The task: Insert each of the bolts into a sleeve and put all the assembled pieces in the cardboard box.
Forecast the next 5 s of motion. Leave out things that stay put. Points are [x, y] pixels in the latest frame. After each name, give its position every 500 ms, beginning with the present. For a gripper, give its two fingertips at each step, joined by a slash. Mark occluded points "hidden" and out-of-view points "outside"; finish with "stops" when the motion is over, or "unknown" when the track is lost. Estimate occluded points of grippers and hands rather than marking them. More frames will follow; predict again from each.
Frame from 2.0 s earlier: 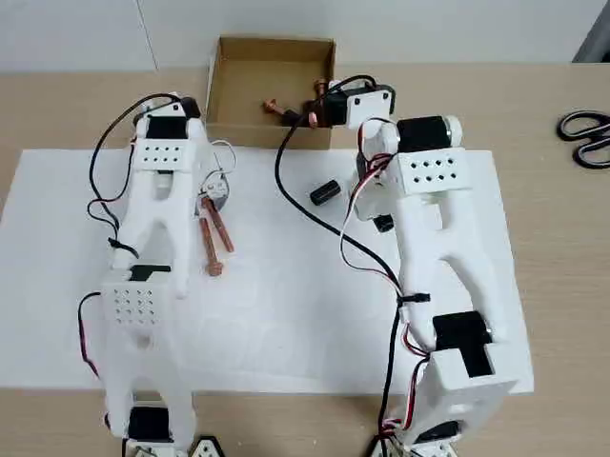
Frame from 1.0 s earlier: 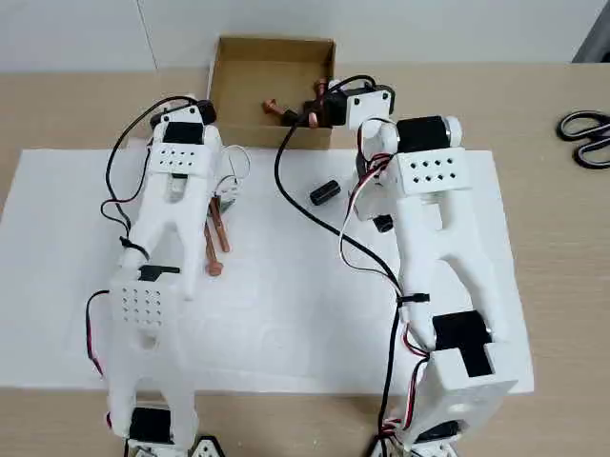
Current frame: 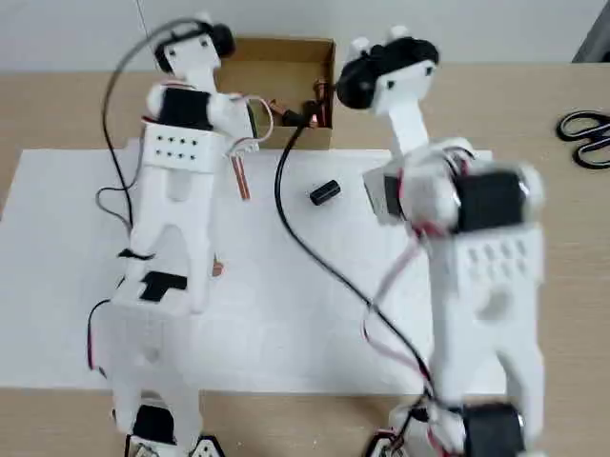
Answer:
copper bolt: [238, 169] hidden [268, 160] [305, 164] [312, 172] [319, 181] [324, 188] [324, 190] [325, 197] [325, 208] [328, 212]
black sleeve: hidden hidden hidden [363, 250] [356, 250] [348, 250] [342, 250] stops
left gripper: [229, 155]/[241, 152] [256, 134]/[272, 132] [260, 154]/[281, 152] [297, 154]/[320, 154] [303, 163]/[326, 163] [309, 171]/[333, 172] [315, 179]/[339, 180] [316, 181]/[340, 182] [315, 188]/[339, 190] [315, 200]/[337, 202] [319, 205]/[339, 206]
right gripper: [385, 195]/[405, 190] [400, 215]/[422, 209] [382, 234]/[404, 228] [352, 245]/[374, 239] [344, 247]/[364, 236] [336, 249]/[354, 234] [330, 250]/[346, 232] stops

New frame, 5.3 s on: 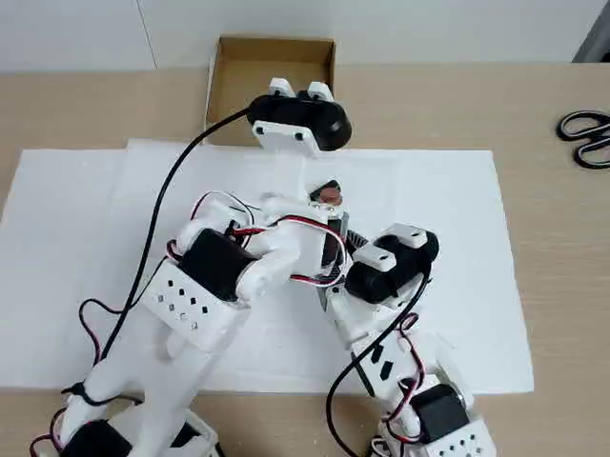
copper bolt: [330, 215] [328, 227] [326, 229] [338, 226] [346, 227] [358, 199] [356, 86] hidden hidden [297, 109] [299, 109]
black sleeve: [339, 249] [334, 244] [330, 240] [339, 234] [346, 234] [359, 206] [356, 94] hidden hidden [291, 103] [292, 104]
left gripper: [321, 208]/[340, 208] [317, 219]/[336, 219] [315, 223]/[334, 223] [306, 220]/[334, 226] [232, 207]/[282, 204] [63, 223]/[124, 197] [51, 250]/[119, 233] [58, 266]/[126, 253] [63, 276]/[130, 265] stops
right gripper: [328, 248]/[347, 230] [323, 243]/[341, 229] [319, 240]/[338, 229] [325, 237]/[350, 219] [331, 229]/[358, 213] [343, 195]/[369, 185] [334, 91]/[359, 82] [303, 96]/[325, 89] [286, 99]/[312, 91] [300, 97]/[337, 86] [318, 150]/[353, 139]

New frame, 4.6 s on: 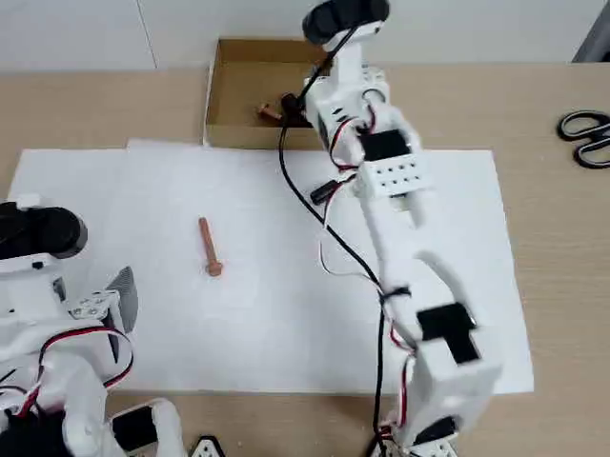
black sleeve: [325, 192] [325, 192] hidden hidden [325, 192] [325, 192] [324, 192] [325, 192] [340, 191] [358, 190] [360, 229]
left gripper: [63, 276]/[130, 266] [63, 276]/[130, 266] [63, 276]/[130, 266] [63, 276]/[130, 266] [63, 276]/[130, 266] [63, 276]/[130, 266] [63, 276]/[130, 266] [63, 276]/[130, 266] [72, 257]/[133, 250] [84, 234]/[138, 231] [111, 231]/[163, 229]
right gripper: [307, 96]/[344, 85] [320, 164]/[356, 152] [311, 197]/[332, 175] [312, 197]/[333, 176] [331, 184]/[320, 164] [338, 188]/[313, 167] [334, 197]/[311, 179] [333, 196]/[315, 183] [341, 191]/[339, 184] [350, 187]/[367, 184] [352, 228]/[369, 223]

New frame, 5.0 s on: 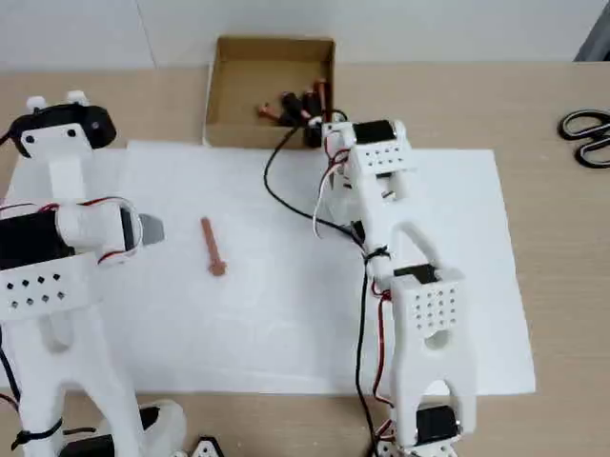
copper bolt: [213, 248] [213, 248] [210, 248] [214, 247] [220, 246] [219, 235] [219, 217] [228, 213] stops
black sleeve: [360, 229] [363, 230] [361, 222] [366, 212] [372, 201] [386, 193] [399, 191] hidden hidden hidden hidden
left gripper: [111, 231]/[163, 229] [112, 231]/[166, 229] [171, 221]/[214, 219] [194, 227]/[228, 227] [207, 237]/[233, 240] [215, 231]/[228, 239] [218, 210]/[222, 224] [214, 200]/[225, 211] [189, 186]/[220, 188] [185, 204]/[219, 197] [198, 227]/[219, 208]
right gripper: [352, 228]/[369, 223] [355, 229]/[372, 224] [352, 222]/[369, 216] [356, 211]/[374, 205] [362, 199]/[381, 194] [375, 191]/[395, 187] [390, 182]/[411, 179] [393, 172]/[414, 169] [393, 172]/[414, 169] [386, 174]/[407, 170] [371, 177]/[392, 172]

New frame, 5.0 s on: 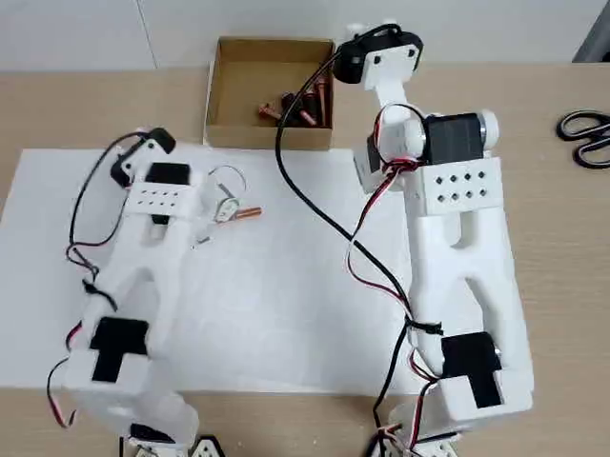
copper bolt: [230, 217] [230, 217] [230, 217] [228, 232] [202, 235] [205, 222] [258, 189] [285, 176] [303, 178] [320, 193] [332, 217]
left gripper: [198, 227]/[219, 208] [207, 231]/[214, 208] [213, 228]/[214, 213] [212, 230]/[218, 221] [192, 225]/[204, 220] [197, 198]/[214, 198] [250, 178]/[268, 178] [277, 164]/[296, 163] [296, 165]/[315, 164] [315, 185]/[333, 187] [326, 211]/[344, 214]
right gripper: [371, 177]/[392, 172] [372, 177]/[393, 172] [371, 177]/[392, 172] [371, 177]/[392, 172] [381, 173]/[403, 168] [406, 188]/[430, 179] [370, 230]/[393, 223] [343, 251]/[367, 243] [327, 262]/[351, 252] [323, 266]/[347, 254] [325, 269]/[348, 257]

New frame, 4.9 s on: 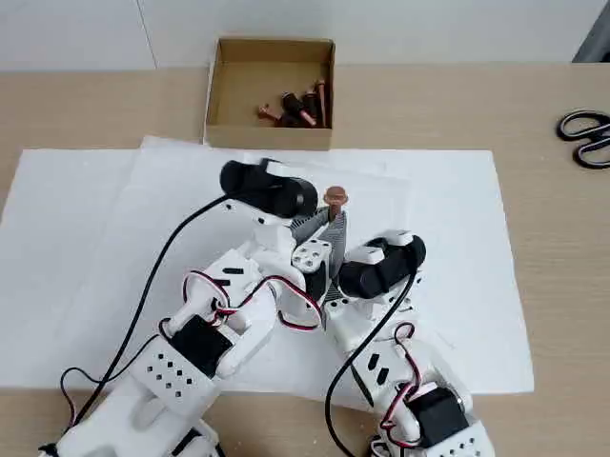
copper bolt: [299, 109] [299, 109] [299, 109] [299, 109] [299, 109] [299, 109] [299, 109] [299, 109] [296, 109] [290, 107] [283, 108]
copper bolt: [333, 214] [330, 229] [325, 249] [335, 251] [345, 252] [355, 253] [339, 153] [324, 53] hidden hidden hidden
black sleeve: [293, 104] [293, 104] [293, 104] [293, 104] [293, 104] [293, 104] [293, 104] [293, 104] [288, 103] [282, 102] [274, 104]
black sleeve: [336, 268] [335, 268] hidden hidden hidden [355, 258] [340, 159] [325, 60] hidden hidden hidden
left gripper: [327, 208]/[344, 211] [324, 223]/[341, 227] [319, 244]/[336, 247] [262, 242]/[294, 241] [206, 240]/[251, 236] [149, 238]/[209, 230] [147, 246]/[204, 236] [146, 255]/[200, 242] [147, 260]/[199, 245] [149, 262]/[200, 248] [151, 264]/[200, 248]
right gripper: [325, 268]/[348, 257] [324, 269]/[347, 258] [321, 269]/[344, 258] [328, 264]/[352, 255] [334, 258]/[359, 251] [340, 252]/[367, 248] [325, 154]/[352, 149] [310, 56]/[337, 51] [299, 35]/[334, 27] [290, 66]/[338, 52] [292, 74]/[350, 55]

